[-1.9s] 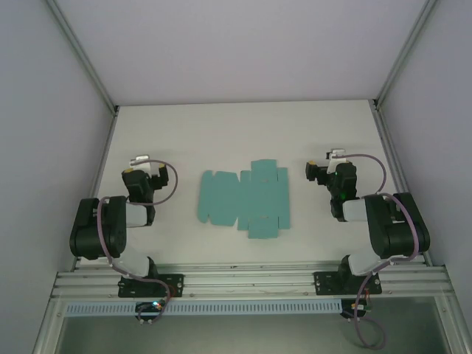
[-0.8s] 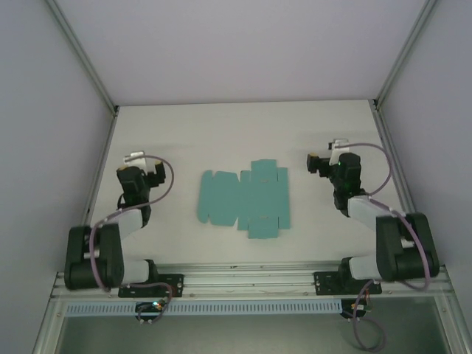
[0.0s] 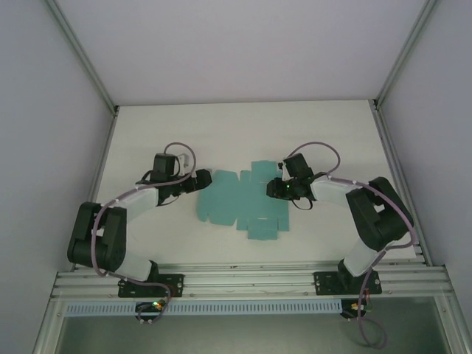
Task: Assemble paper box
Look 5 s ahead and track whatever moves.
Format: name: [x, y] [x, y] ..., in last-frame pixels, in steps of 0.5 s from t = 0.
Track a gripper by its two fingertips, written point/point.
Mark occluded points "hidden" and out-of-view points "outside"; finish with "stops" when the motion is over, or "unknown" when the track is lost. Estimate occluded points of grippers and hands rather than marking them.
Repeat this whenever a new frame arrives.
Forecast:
teal paper box: [247, 199] [243, 194] [239, 175] [238, 166] [237, 167] [236, 183] [235, 199] [235, 205] [234, 205] [234, 203] [233, 201]
robot's left gripper: [190, 182]/[209, 176] [209, 184]/[216, 182] [209, 166]/[210, 166] [198, 158]/[198, 158] [198, 159]/[198, 159] [177, 172]/[196, 165] [170, 183]/[193, 175] [209, 155]/[227, 151] [231, 162]/[243, 159] [236, 159]/[239, 158] [236, 163]/[246, 158]
robot's right gripper: [268, 189]/[275, 190] [265, 185]/[271, 186] [268, 170]/[286, 171] [284, 173]/[295, 174] [278, 171]/[280, 172] [272, 178]/[272, 178] [267, 183]/[267, 183] [260, 177]/[260, 177] [262, 177]/[262, 177] stops

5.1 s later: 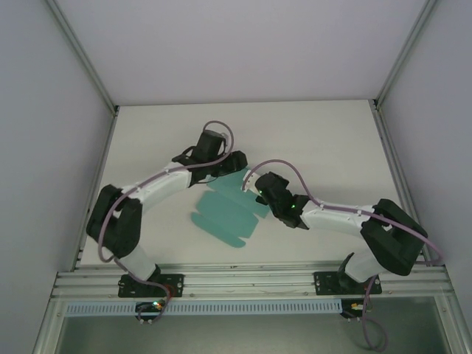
teal paper box: [233, 201] [235, 194] [234, 193] [230, 192] [231, 192] [242, 197] [238, 194] [237, 192] [240, 193] stops
robot's left gripper: [231, 164]/[245, 159] [172, 181]/[194, 171] [191, 178]/[211, 175] [214, 180]/[224, 182] [211, 177]/[225, 180] [176, 178]/[199, 175] [156, 169]/[179, 158] [172, 163]/[189, 157] [198, 178]/[211, 178] [188, 177]/[207, 176] [168, 183]/[188, 177]
robot's right gripper: [264, 175]/[264, 175] [272, 175]/[272, 175] [270, 174]/[270, 174] [265, 176]/[265, 176] [267, 176]/[267, 176] [261, 170]/[261, 170] [252, 170]/[252, 170] [250, 172]/[250, 172] [252, 171]/[252, 171] [255, 170]/[255, 170] [255, 168]/[255, 168]

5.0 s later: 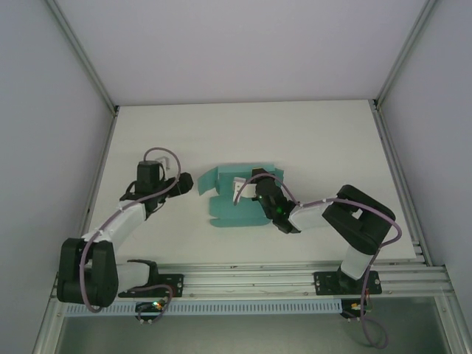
teal paper box: [241, 192] [243, 193] [246, 198] [243, 201] [243, 201] [242, 199] [241, 198] [240, 196] [245, 204] [247, 208] [241, 207]
robot's left gripper: [168, 183]/[188, 177] [201, 181]/[213, 181] [210, 190]/[220, 192] [204, 194]/[216, 197] [204, 191]/[217, 195] [212, 187]/[225, 192] [219, 179]/[220, 179] [220, 176]/[220, 176] [234, 184]/[235, 185] [239, 185]/[239, 185] [241, 183]/[242, 184]
robot's right gripper: [255, 168]/[255, 168] [255, 167]/[255, 167] [256, 172]/[256, 172] [254, 176]/[254, 176] [253, 176]/[253, 176] [254, 178]/[254, 178] [251, 180]/[251, 180] [256, 192]/[262, 177] [273, 163]/[294, 151] [255, 170]/[272, 163] [248, 180]/[261, 172]

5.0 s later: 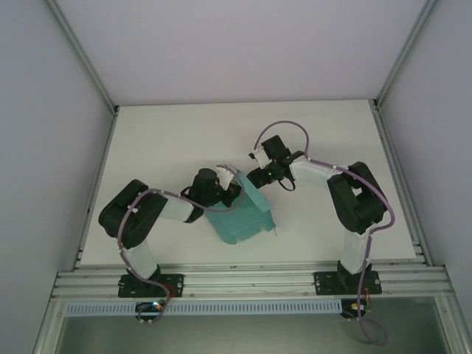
teal paper box: [241, 207] [241, 207] [242, 205] [247, 207] [248, 208] [248, 209] [248, 209] [249, 210] [249, 211] [246, 201] [239, 197]
robot's left gripper: [241, 183]/[242, 184] [242, 182]/[242, 182] [235, 175]/[236, 176] [237, 181]/[238, 181] [242, 183]/[243, 183] [238, 182]/[241, 183] [240, 183]/[241, 183] [241, 185]/[242, 185] [239, 182]/[243, 185] [234, 177]/[235, 178] [220, 171]/[221, 172]
robot's right gripper: [248, 180]/[261, 172] [247, 179]/[260, 172] [247, 176]/[261, 170] [260, 171]/[276, 166] [252, 176]/[265, 169] [250, 176]/[263, 170] [248, 175]/[262, 168] [246, 180]/[259, 175] [248, 181]/[260, 176] [256, 175]/[277, 168] [276, 181]/[299, 177]

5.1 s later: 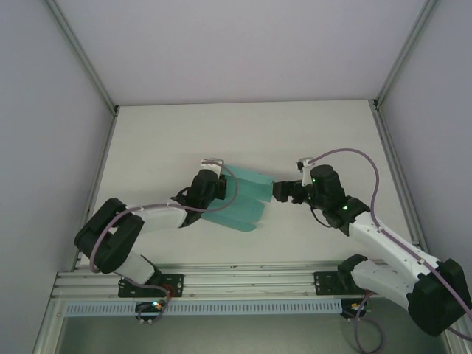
teal paper box: [237, 196] [236, 196] [234, 196] [233, 196] [236, 194] [236, 190] [235, 188] [234, 189] [231, 191] [230, 192] [228, 193]
robot's right gripper: [275, 183]/[297, 180] [279, 176]/[299, 176] [272, 171]/[293, 168] [265, 182]/[285, 177] [253, 172]/[275, 170] [272, 182]/[295, 179] [276, 186]/[301, 182] [261, 176]/[282, 169] [255, 172]/[278, 166] [289, 176]/[314, 170] [276, 183]/[297, 179]

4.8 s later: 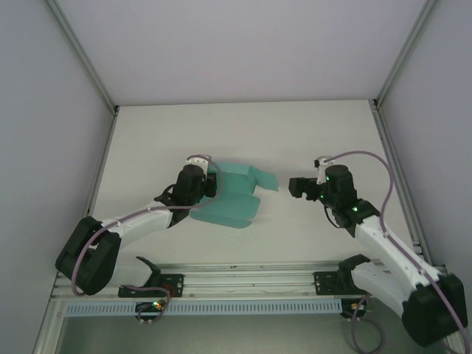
teal paper box: [229, 193] [226, 193] [227, 191] [228, 187] [227, 187] [227, 187] [230, 184] [236, 179] [240, 178] [239, 181] [236, 182]
robot's right gripper: [293, 178]/[317, 176] [253, 185]/[271, 177] [239, 180]/[256, 172] [241, 181]/[262, 170] [259, 179]/[280, 166] [257, 180]/[268, 169] [248, 173]/[253, 170] [255, 159]/[255, 159] [262, 158]/[263, 158] [257, 161]/[265, 159] [243, 168]/[267, 156]

